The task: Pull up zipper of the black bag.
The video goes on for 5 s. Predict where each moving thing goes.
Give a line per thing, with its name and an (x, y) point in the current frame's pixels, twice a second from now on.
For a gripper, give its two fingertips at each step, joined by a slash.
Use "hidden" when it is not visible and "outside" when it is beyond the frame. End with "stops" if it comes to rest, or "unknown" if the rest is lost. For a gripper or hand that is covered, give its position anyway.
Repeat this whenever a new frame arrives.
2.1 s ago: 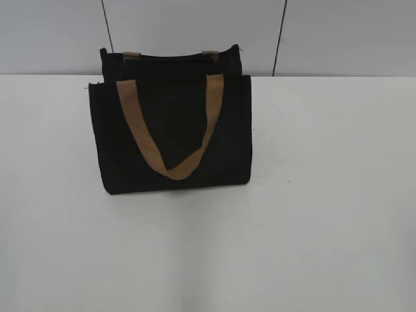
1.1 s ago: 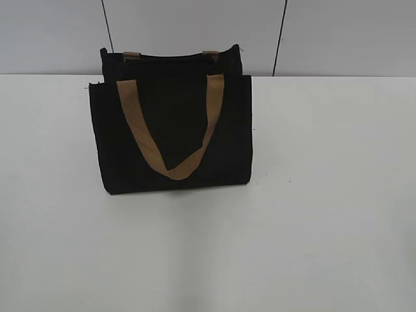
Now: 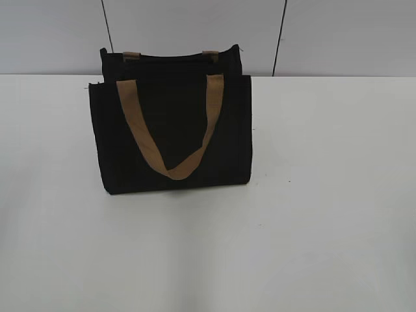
robot's left gripper: outside outside (35, 126)/(65, 131) (91, 128)/(110, 136) (105, 125)/(120, 132) (122, 131)/(128, 135) (119, 124)/(120, 125) (93, 84)/(93, 85) (76, 50)/(76, 51) (67, 31)/(68, 32) (66, 11)/(67, 12)

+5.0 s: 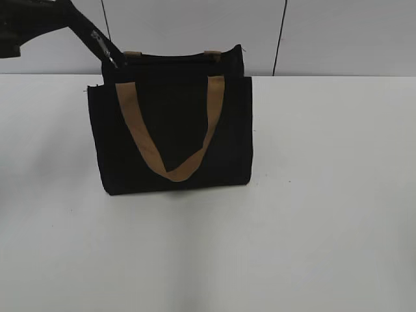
robot's left gripper: (66, 12)/(67, 13) (67, 9)/(68, 10) (67, 2)/(67, 3) outside outside outside outside outside stops
robot's right gripper: outside outside outside (351, 30)/(372, 16) (207, 33)/(224, 16) (146, 33)/(160, 18) (112, 55)/(124, 38) (117, 62)/(129, 45) (104, 61)/(115, 44) (104, 64)/(111, 53) (107, 59)/(107, 59)

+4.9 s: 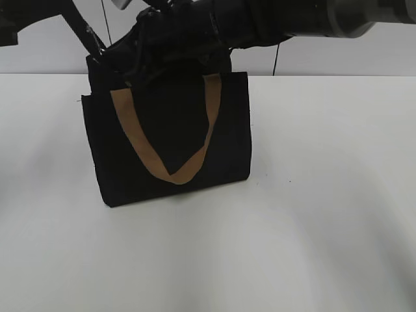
black tote bag with brown handles: (166, 125) (166, 125) (168, 124) (173, 122) (179, 120) (177, 120) (175, 121) (169, 123) (167, 125) stops
robot's left gripper: outside outside/(63, 0) outside outside outside outside outside outside outside/(34, 6) outside outside
robot's right gripper: (107, 59)/(108, 59) (113, 60)/(113, 60) (137, 64)/(137, 64) (164, 68)/(164, 68) (185, 64)/(185, 64) (212, 60)/(212, 60) (253, 55)/(253, 55) (244, 53)/(248, 50) (247, 25)/(266, 9) (262, 26)/(280, 8) (274, 27)/(291, 9)

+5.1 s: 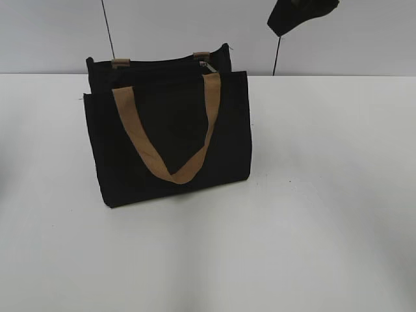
robot's right gripper: (276, 27)/(294, 8) (354, 34)/(384, 25) outside outside outside stops

